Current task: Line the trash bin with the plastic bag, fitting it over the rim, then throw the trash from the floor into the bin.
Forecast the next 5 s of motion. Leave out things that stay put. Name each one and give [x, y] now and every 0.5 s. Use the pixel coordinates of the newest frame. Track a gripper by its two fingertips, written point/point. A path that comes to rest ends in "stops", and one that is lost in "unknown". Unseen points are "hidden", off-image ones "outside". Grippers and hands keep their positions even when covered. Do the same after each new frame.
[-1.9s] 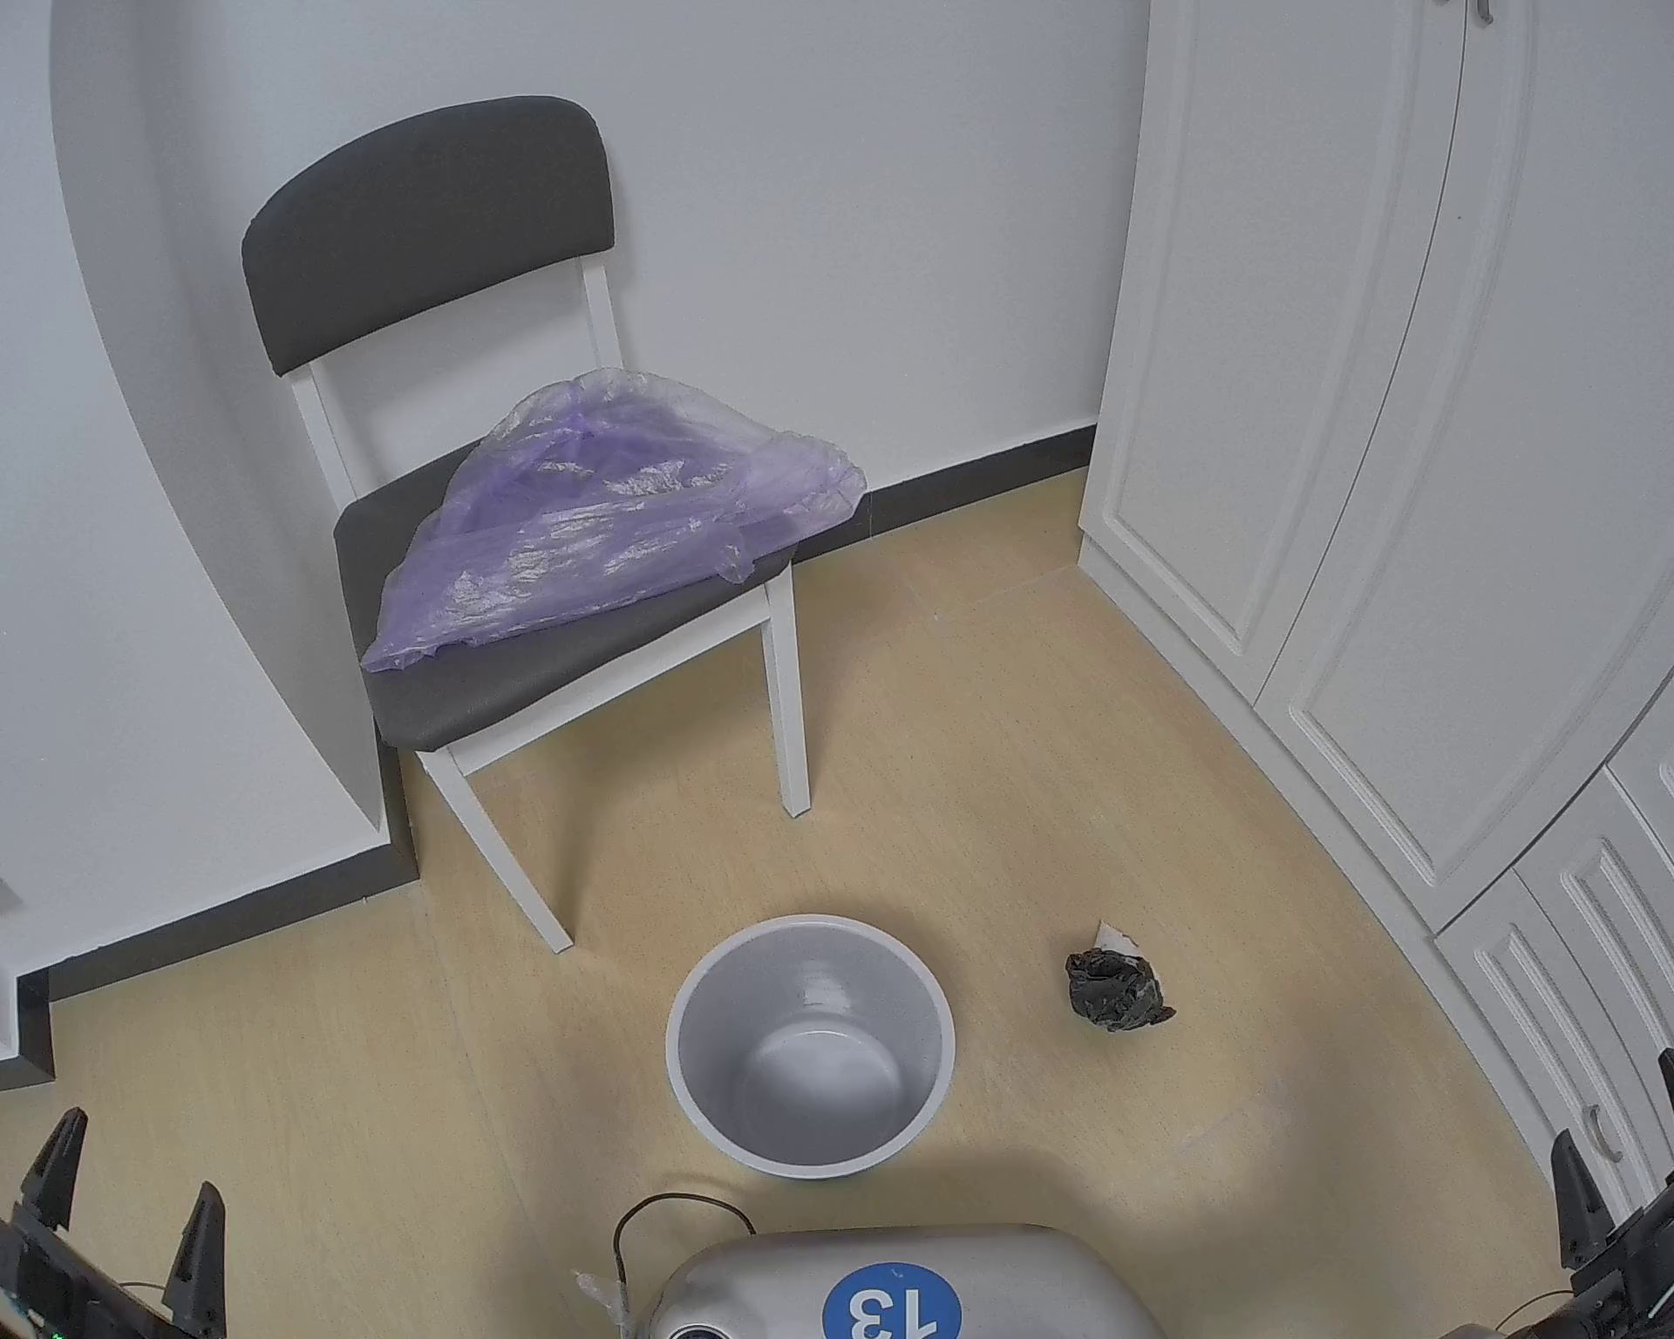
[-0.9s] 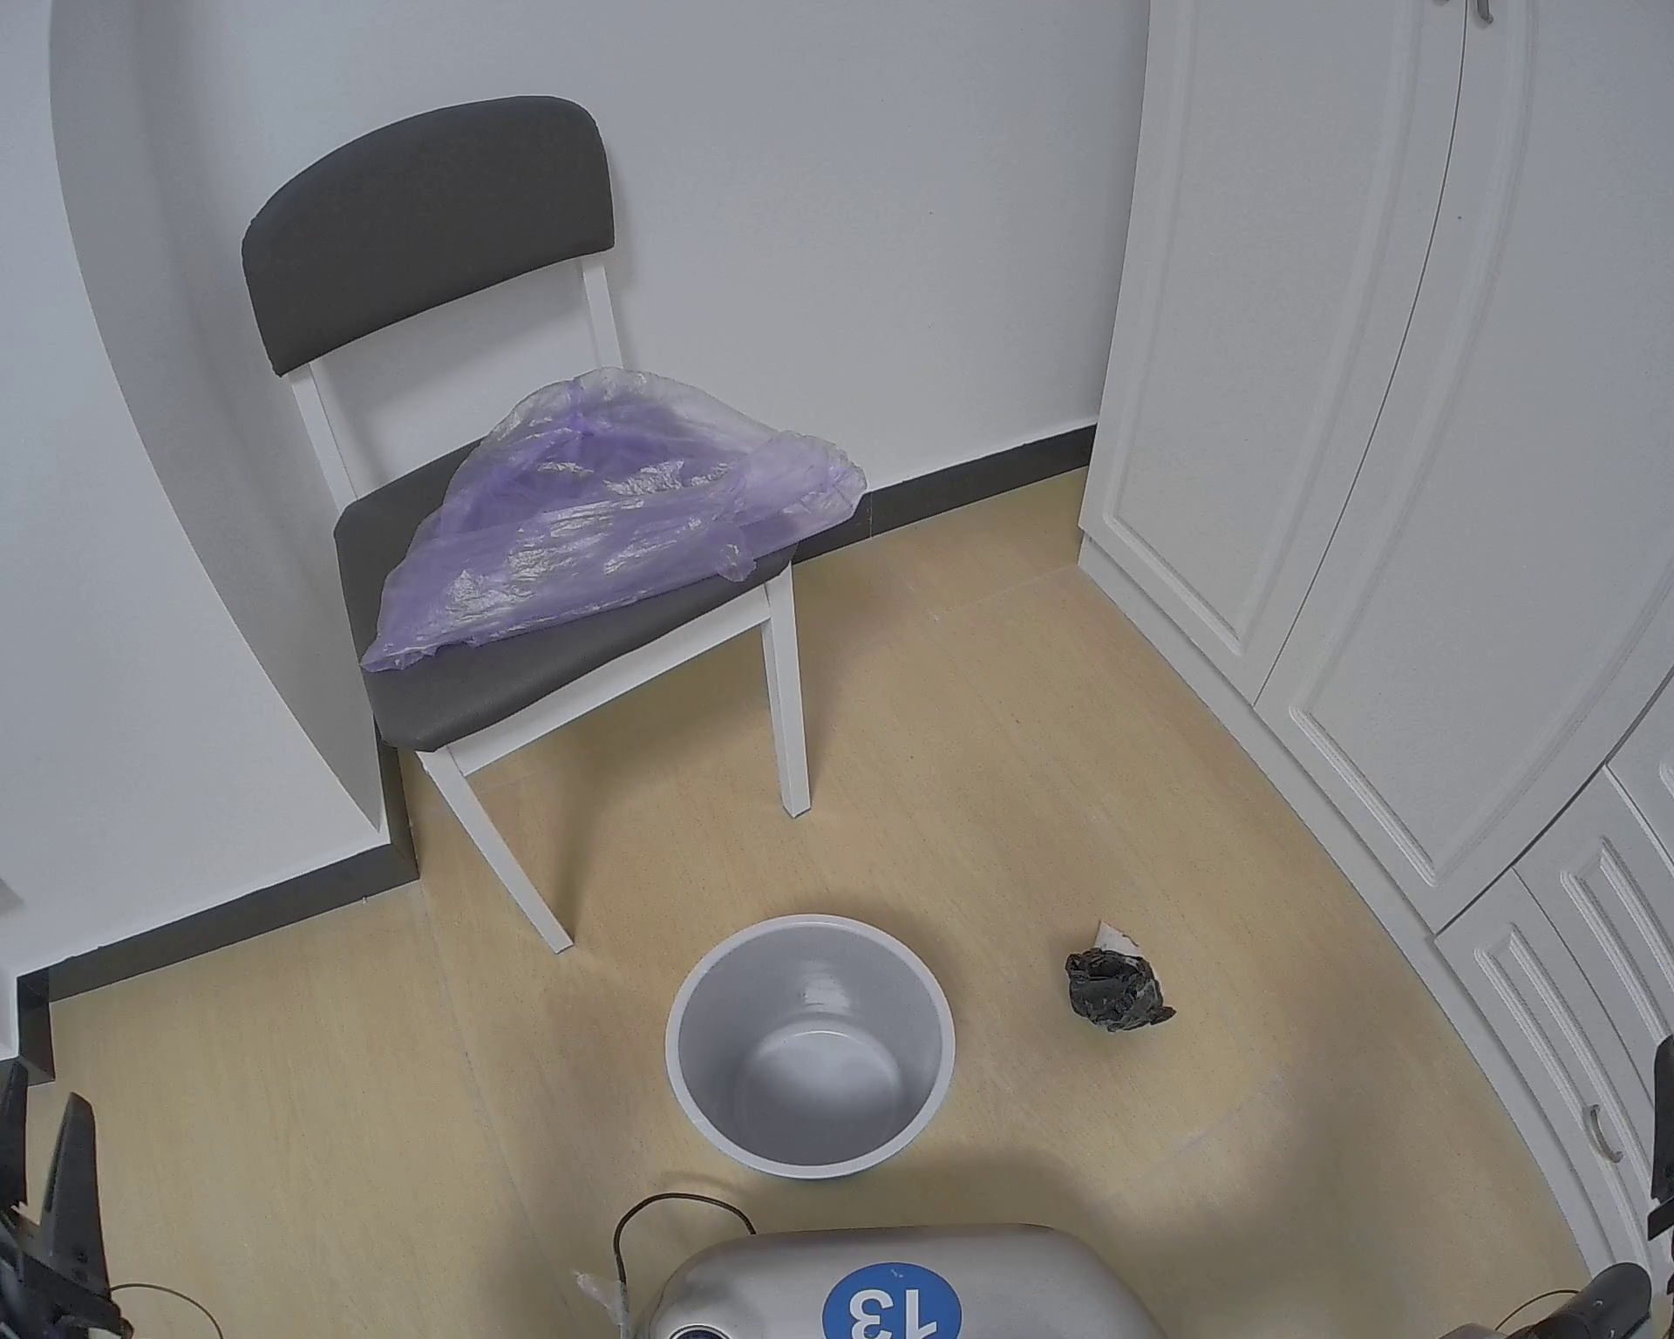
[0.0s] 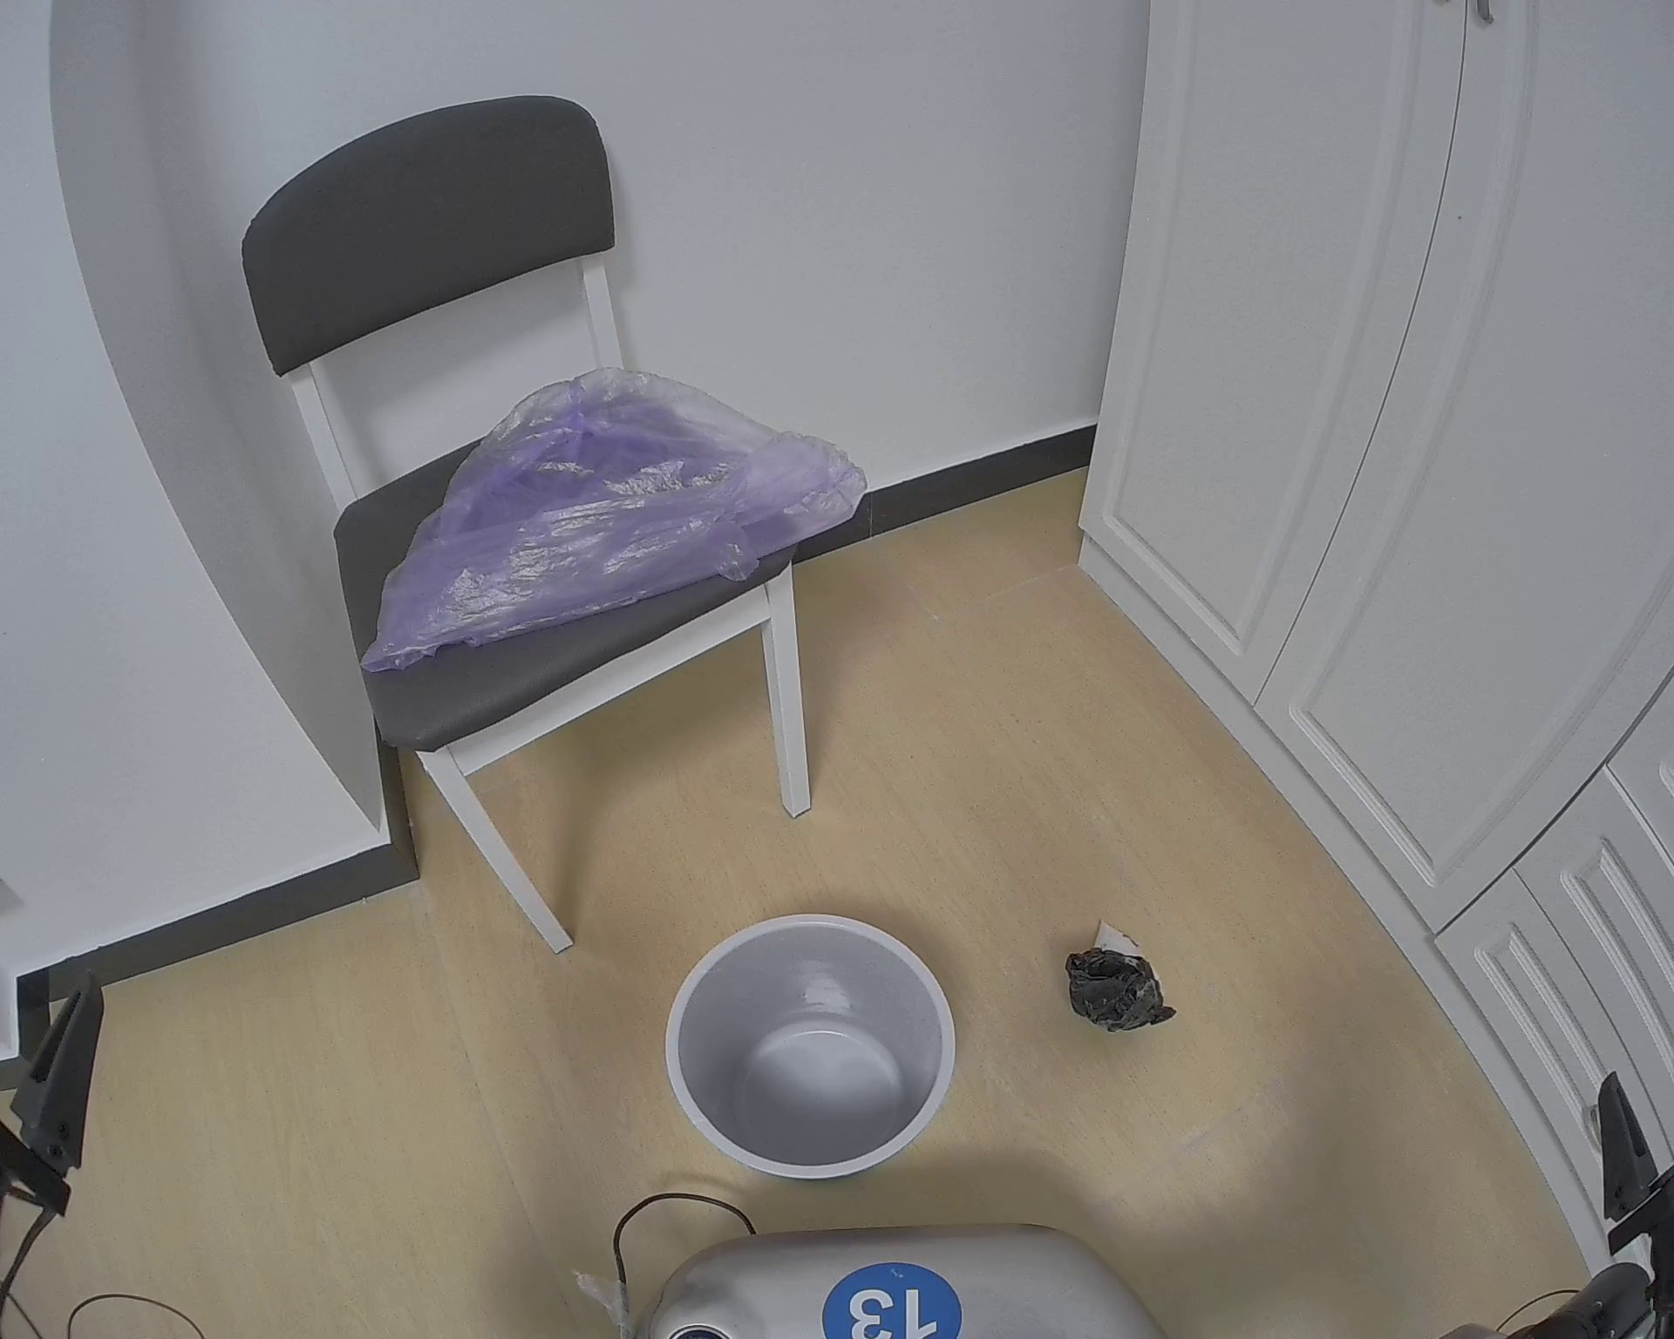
robot's left gripper: outside/[111, 980] [64, 763]/[195, 840] [194, 671]/[322, 738] [259, 660]/[378, 719] [306, 659]/[418, 713] [343, 648]/[449, 695] [329, 593]/[437, 619] [300, 617]/[408, 636] [312, 680]/[415, 704] [332, 646]/[435, 659] [325, 597]/[428, 599]
robot's right gripper: [1616, 1075]/outside outside outside outside outside outside outside outside stops

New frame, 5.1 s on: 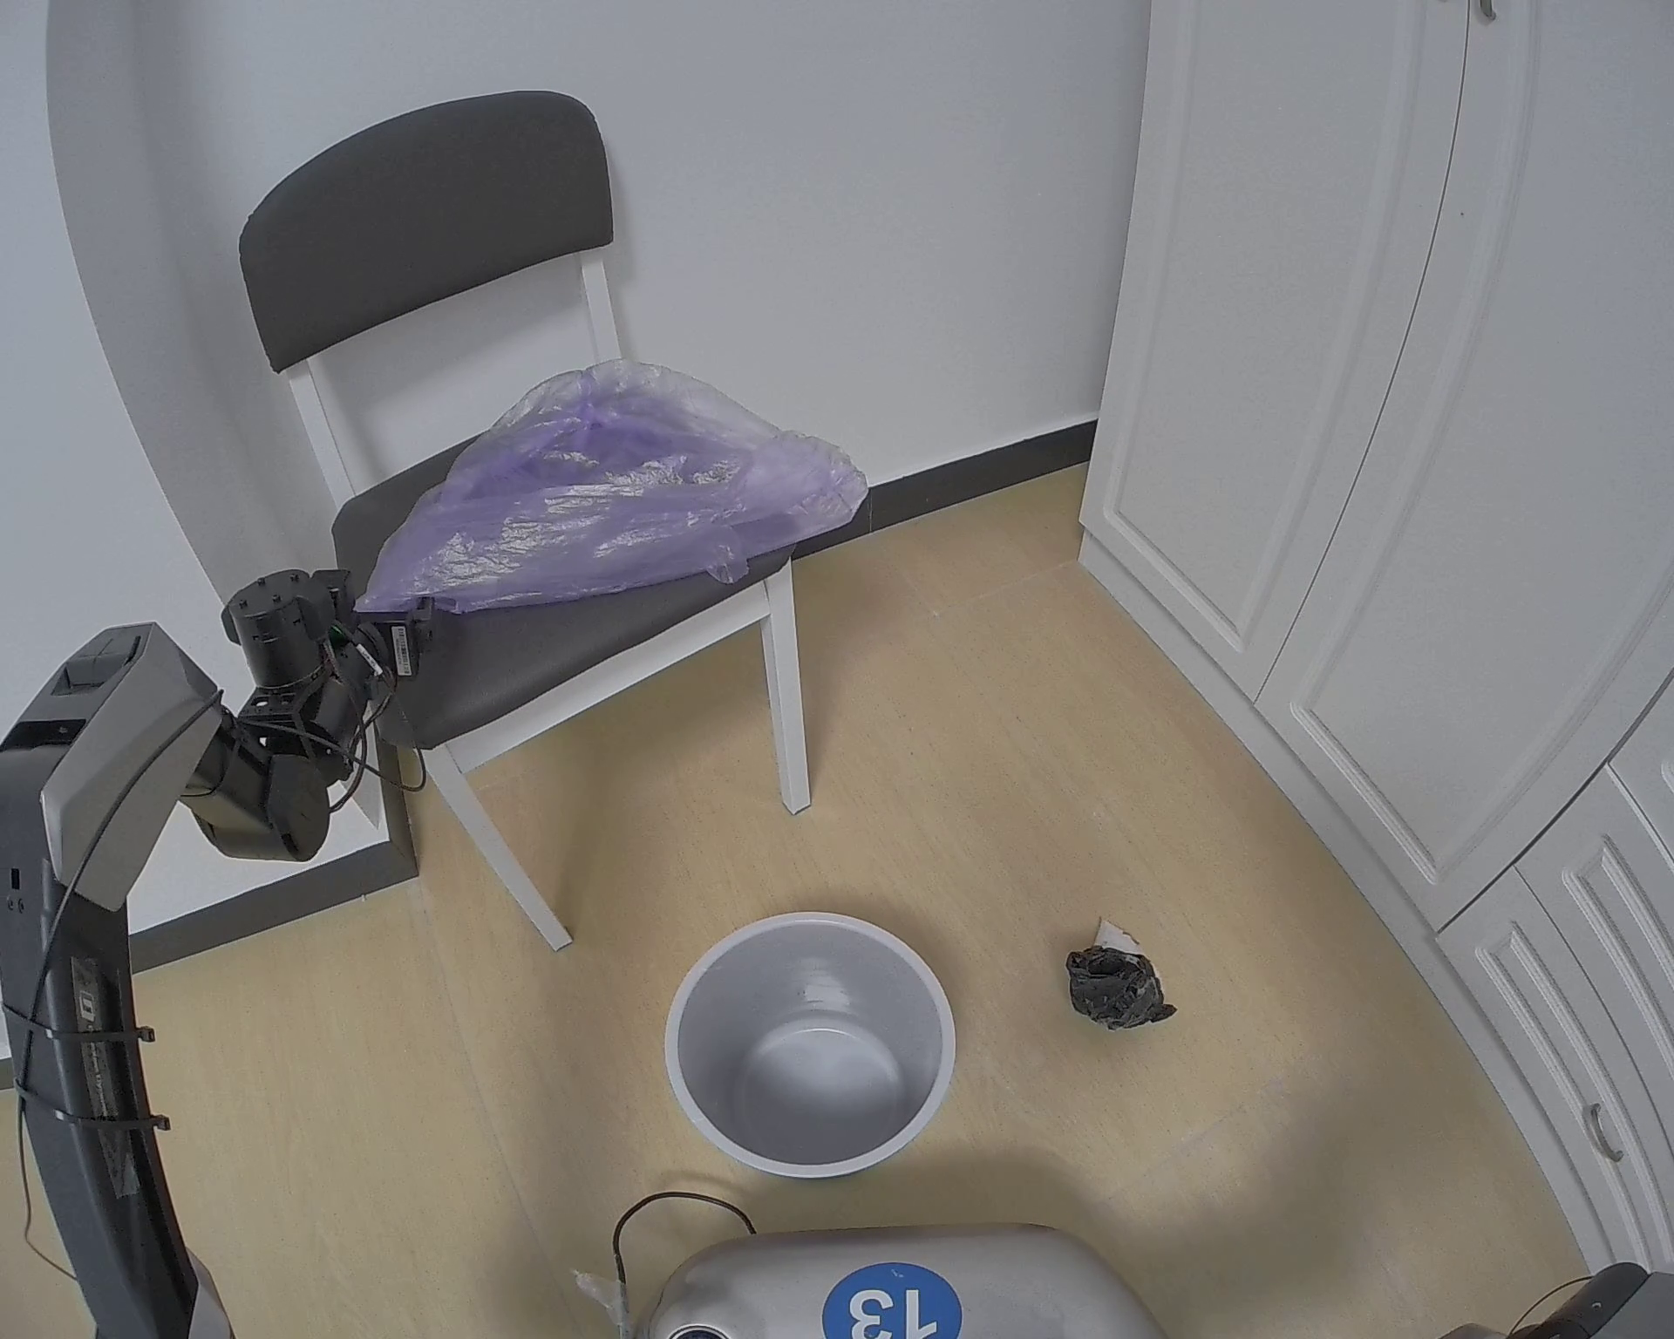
robot's left gripper: [325, 595]/[427, 596] [308, 578]/[411, 580] [285, 562]/[388, 557] [281, 588]/[382, 577] [289, 606]/[387, 568] [304, 615]/[399, 565] [327, 651]/[419, 606] [345, 615]/[439, 592] [335, 616]/[425, 625] [321, 604]/[409, 614] [346, 593]/[434, 604]

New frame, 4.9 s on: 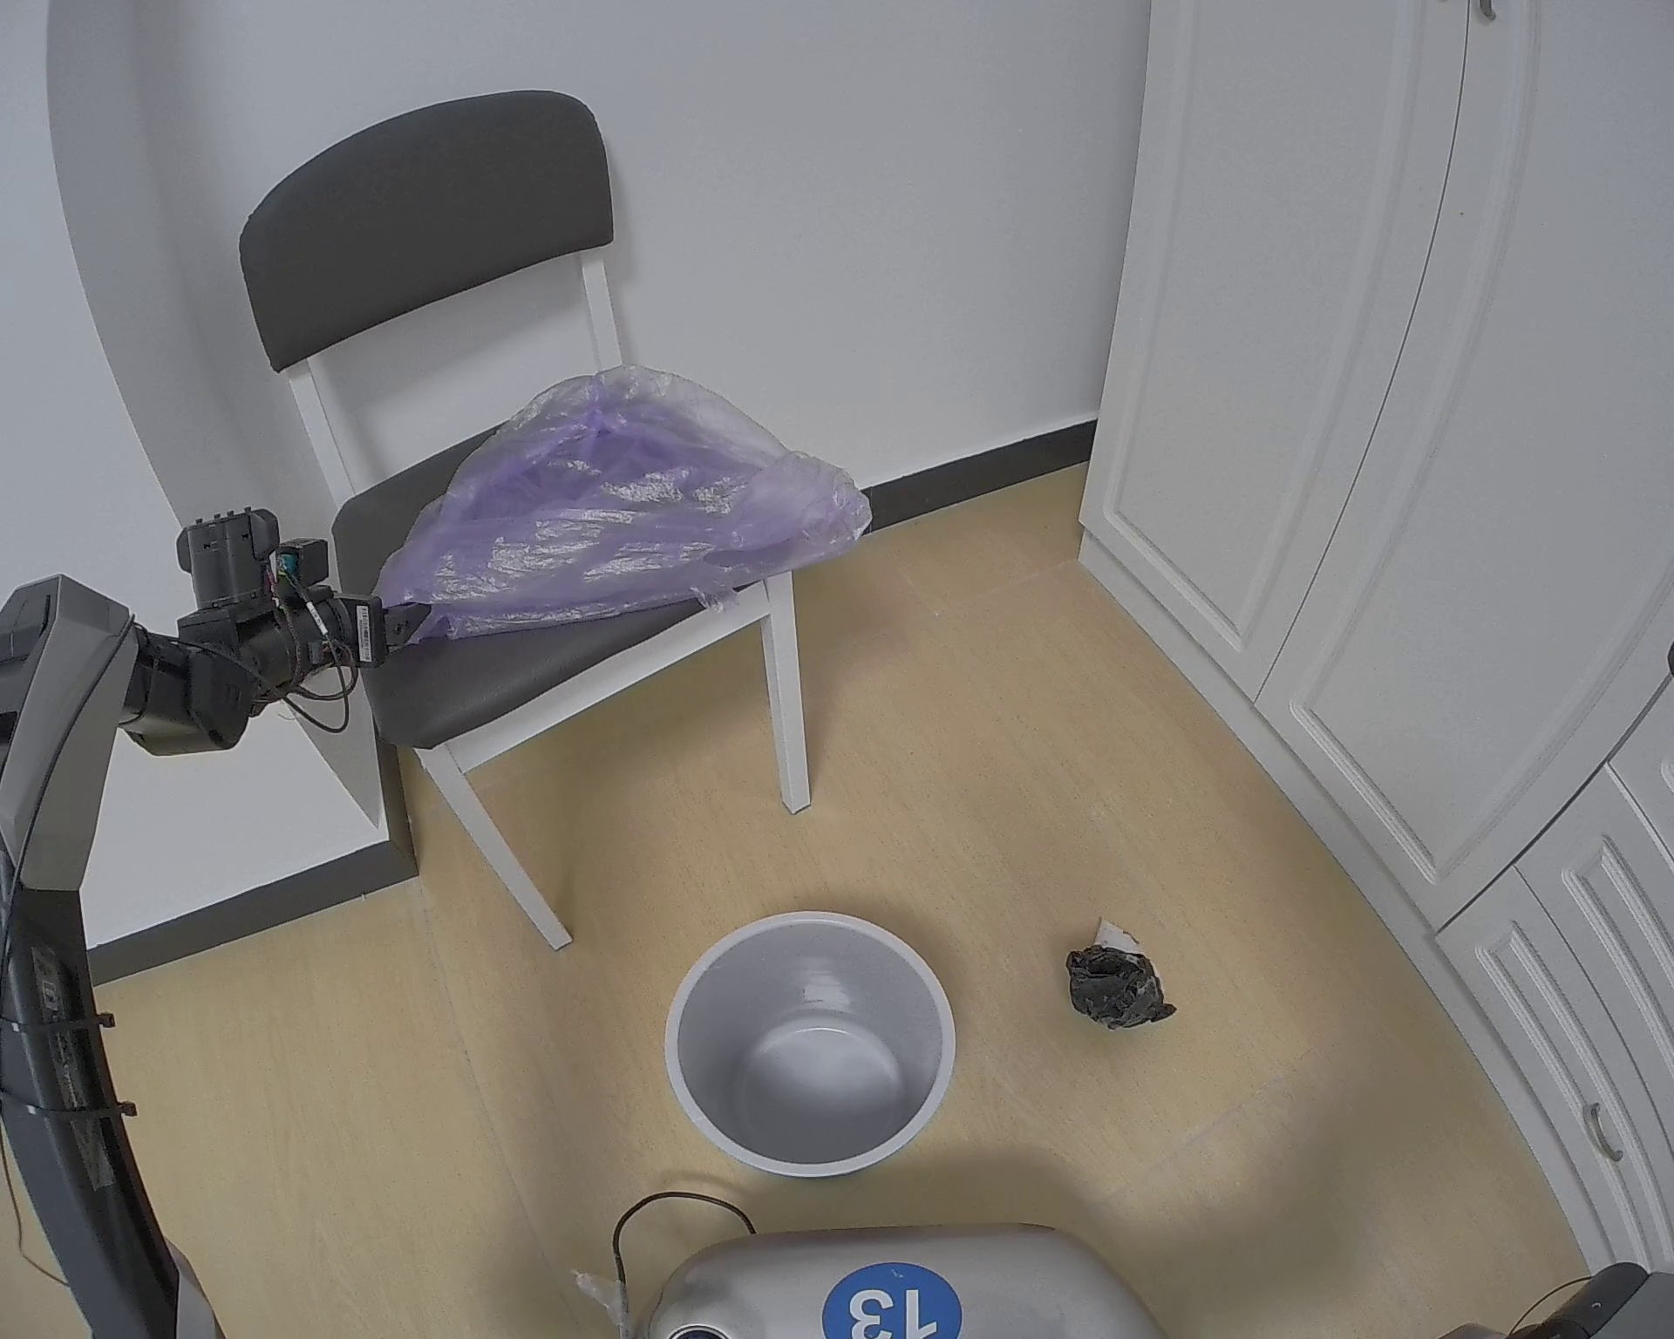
purple plastic bag: [615, 513] [619, 515] [626, 517] [624, 524] [627, 496] [674, 481] [702, 487] [740, 498] [782, 509] [823, 521] [865, 517]
robot's left gripper: [340, 599]/[428, 610] [400, 593]/[404, 594] [418, 538]/[423, 538] [423, 428]/[429, 427] [499, 312]/[506, 311] [573, 248]/[580, 247] [608, 214]/[615, 213] [626, 216]/[634, 215] [693, 219]/[701, 218] [766, 207]/[775, 206] [804, 187]/[813, 186]
robot's right gripper: outside outside outside [1629, 634]/outside [1511, 513]/[1593, 585] [1349, 620]/[1457, 662] [1262, 687]/[1377, 707] [1154, 801]/[1286, 788] [1034, 932]/[1177, 904] [986, 978]/[1126, 955] [965, 923]/[1104, 924]

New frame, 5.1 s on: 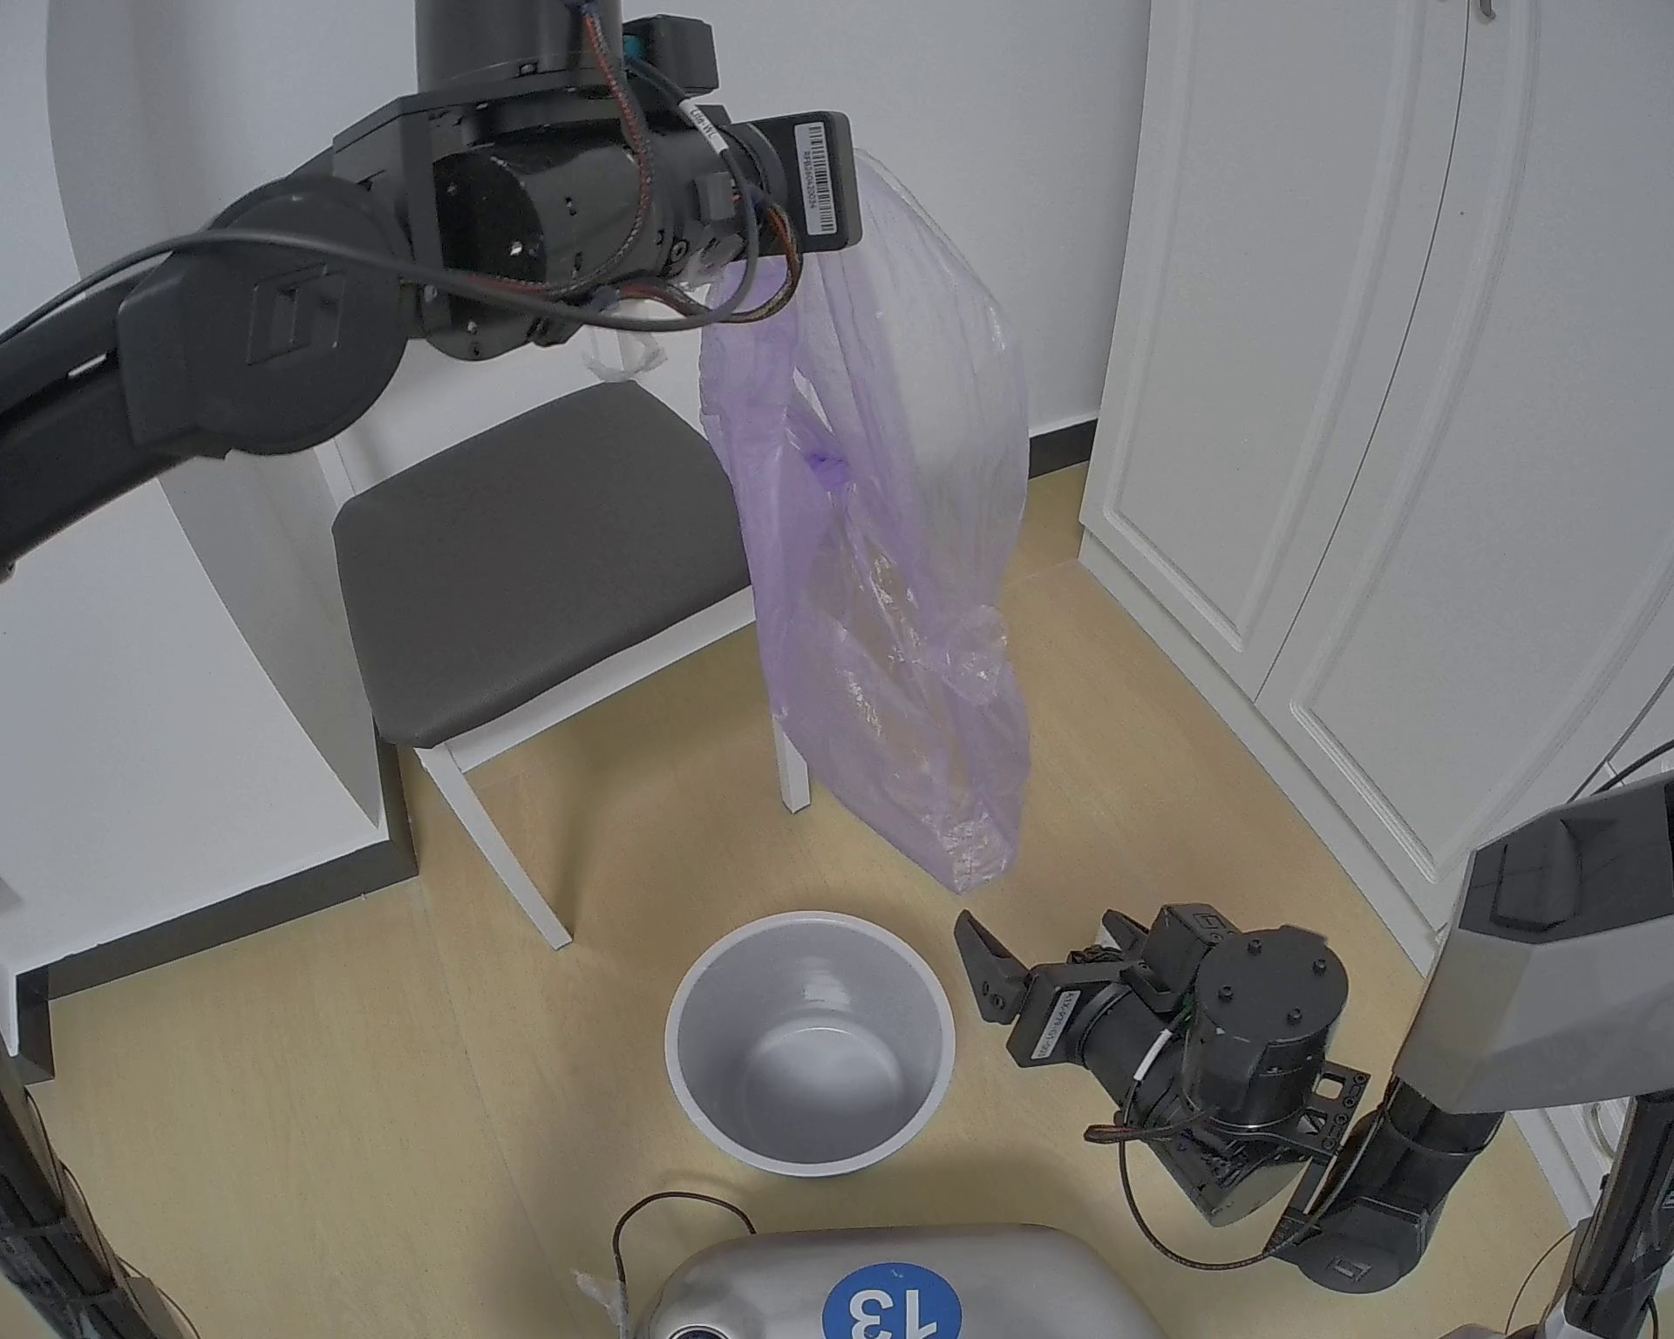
purple plastic bag: [874, 515] [913, 510] [918, 496] [924, 482] [900, 553] [858, 681] [815, 809] [806, 939] [827, 1054] [847, 1028] [853, 1015]
robot's left gripper: [808, 183]/[818, 183] [851, 144]/[862, 143] [844, 109]/[856, 108] [816, 92]/[827, 90] [801, 131]/[812, 130] [622, 407]/[632, 407] [444, 733]/[452, 735] [480, 852]/[488, 855] [572, 973]/[579, 978] [723, 921]/[731, 926] [754, 964]/[761, 967]
robot's right gripper: [971, 913]/[1108, 916] [1007, 842]/[1134, 864] [1033, 799]/[1155, 830] [1045, 776]/[1165, 811] [1116, 781]/[1121, 782] [1132, 771]/[1137, 773] [1146, 781]/[1152, 782] [1125, 839]/[1131, 840] [1088, 928]/[1094, 927] [946, 909]/[953, 907] [896, 857]/[903, 856]

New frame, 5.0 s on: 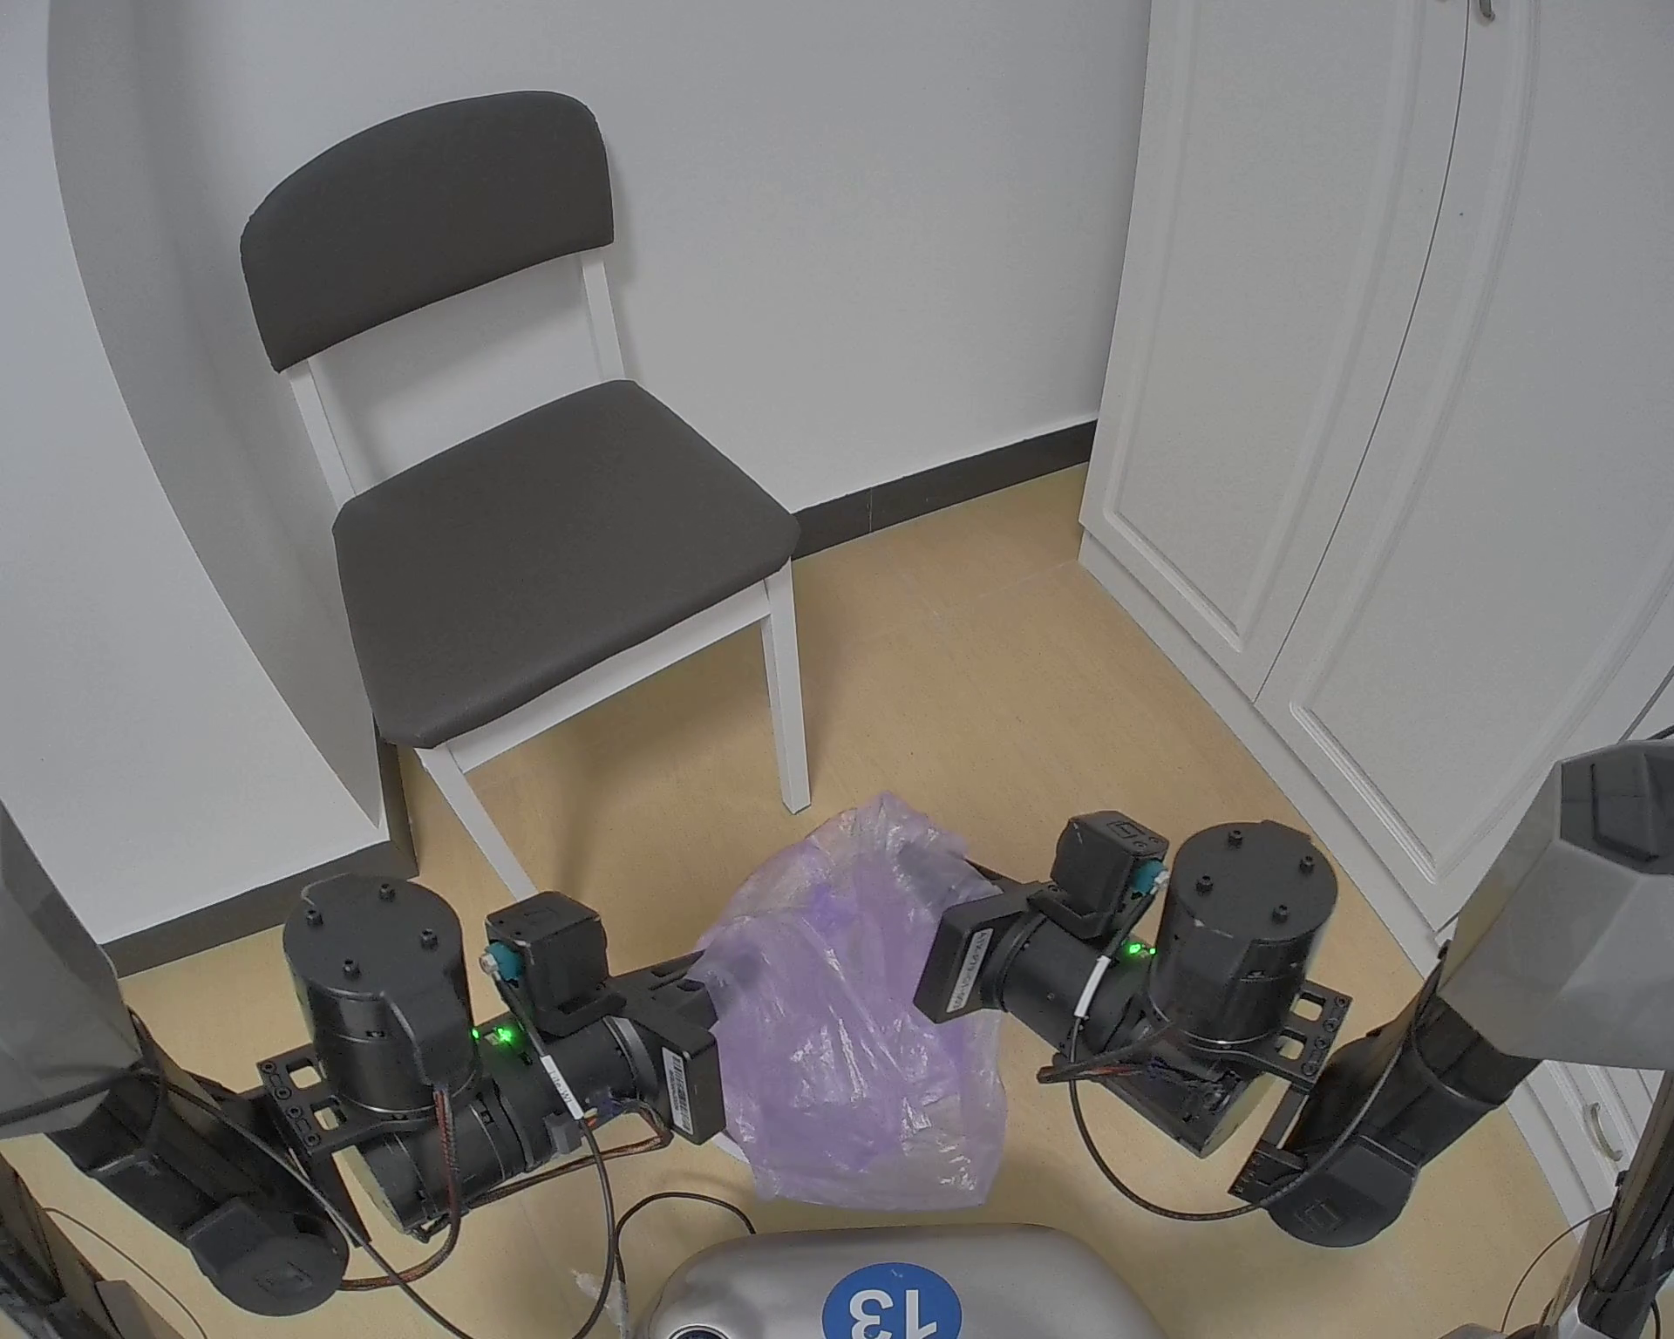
purple plastic bag: [853, 1015] [837, 1043] [805, 1068] [804, 1082] [811, 1077] [833, 1057] [859, 1035] [861, 1042] [846, 1044] stops
robot's left gripper: [754, 964]/[761, 967] [754, 962]/[761, 965] [723, 967]/[729, 969] [732, 956]/[738, 958] [752, 955]/[758, 957] [791, 900]/[797, 901] [828, 867]/[833, 868] [822, 891]/[827, 892] [768, 897]/[773, 897] [659, 951]/[664, 951] [628, 982]/[633, 982]
robot's right gripper: [896, 857]/[903, 856] [826, 931]/[833, 930] [800, 977]/[806, 977] [845, 995]/[850, 995] [860, 1001]/[865, 1000] [915, 960]/[920, 960] [954, 952]/[959, 952] [957, 955]/[962, 955] [946, 938]/[951, 939] [1001, 948]/[1006, 948] [1049, 970]/[1054, 969]

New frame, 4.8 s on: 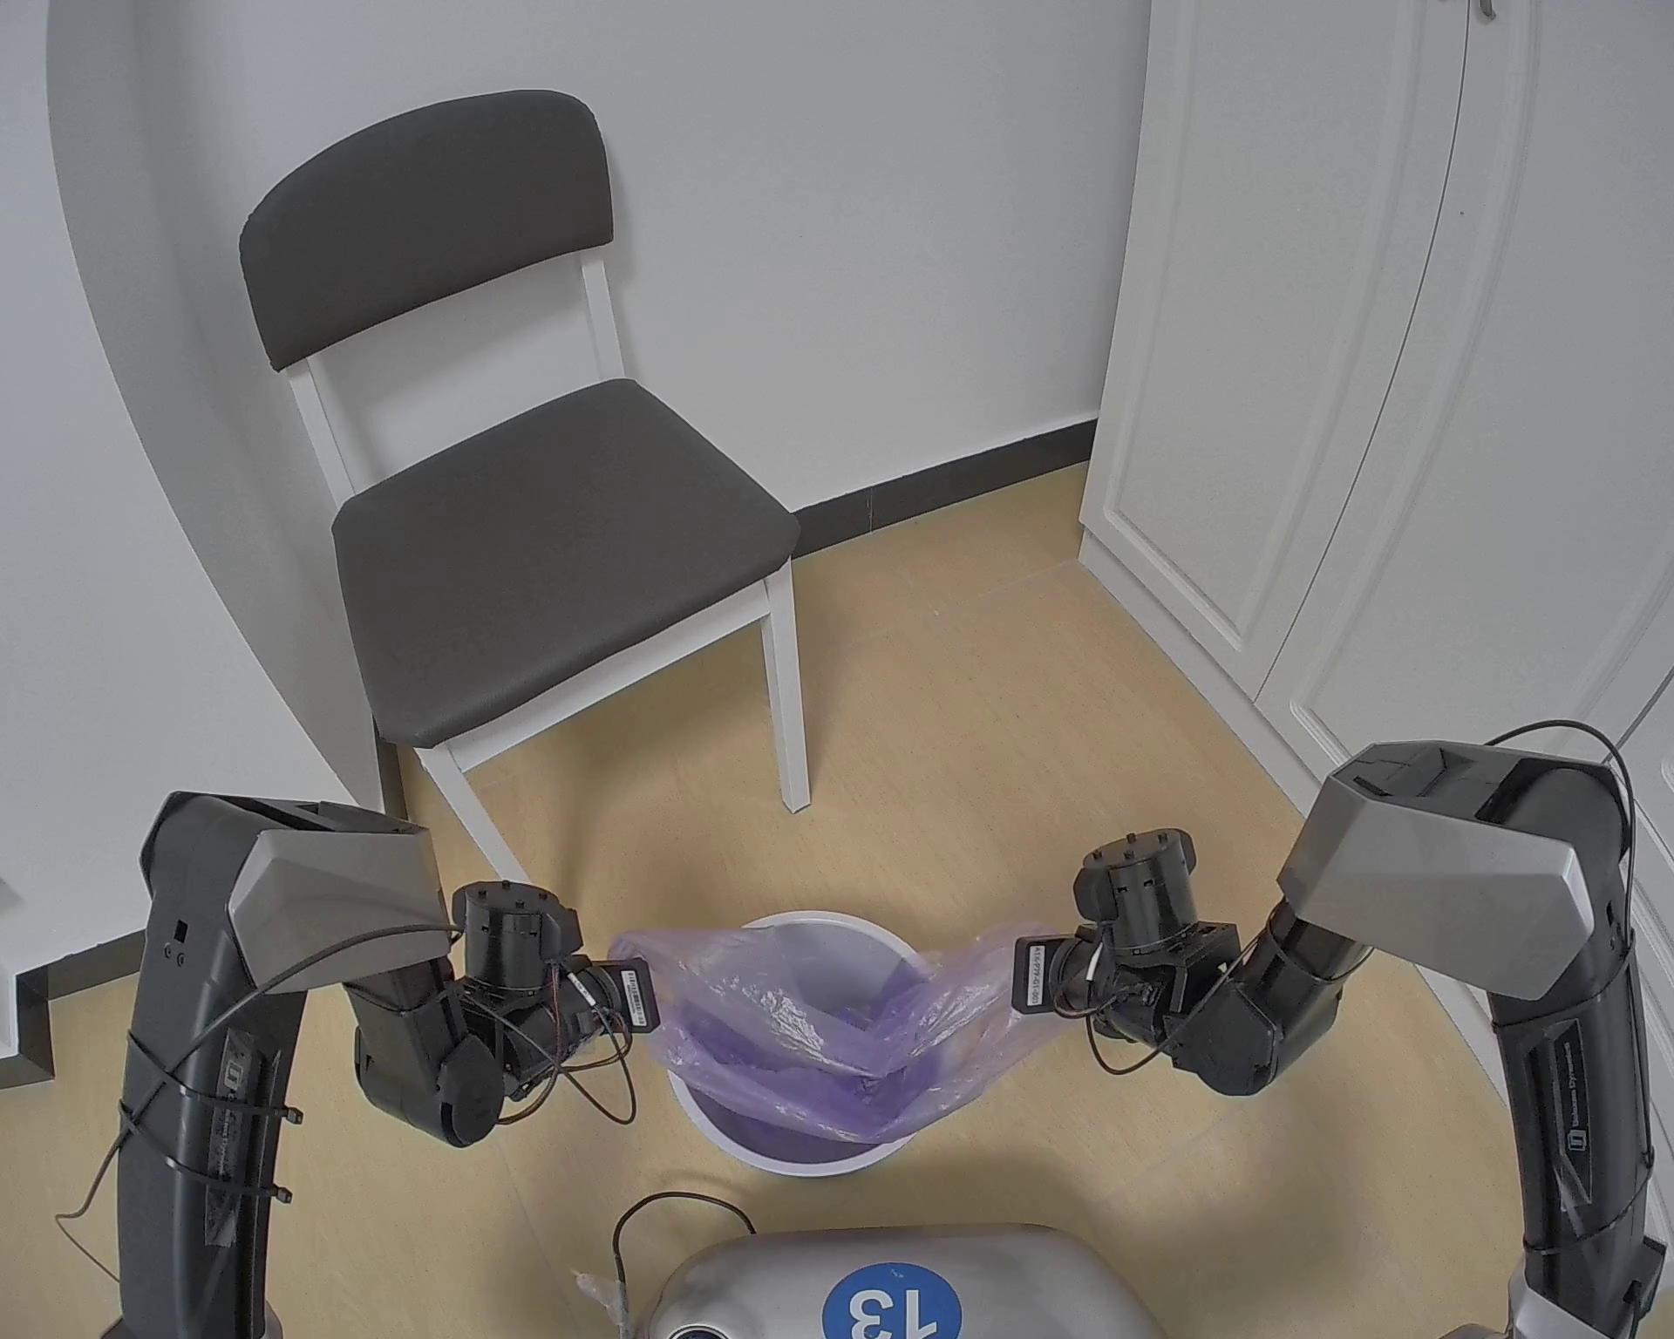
purple plastic bag: [837, 1036] [833, 1064] [830, 1080] [831, 1097] [839, 1080] [834, 1066] [828, 1064] [829, 1058] [831, 1070] stops
robot's left gripper: [633, 969]/[638, 969] [624, 997]/[629, 997] [608, 1008]/[613, 1009] [603, 1033]/[609, 1033] [653, 989]/[658, 990] [643, 973]/[648, 973] [626, 969]/[632, 970] [626, 962]/[631, 962] [640, 949]/[645, 949] [658, 950]/[663, 951] [654, 954]/[659, 954]
robot's right gripper: [1040, 951]/[1045, 951] [1049, 1000]/[1054, 999] [1060, 1029]/[1065, 1027] [1069, 1066]/[1074, 1063] [1043, 1034]/[1048, 1032] [1061, 1035]/[1066, 1033] [1066, 1091]/[1070, 1088] [1074, 1093]/[1079, 1090] [1070, 1094]/[1075, 1090] [1021, 1147]/[1118, 1067] [972, 1117]/[1070, 1009]

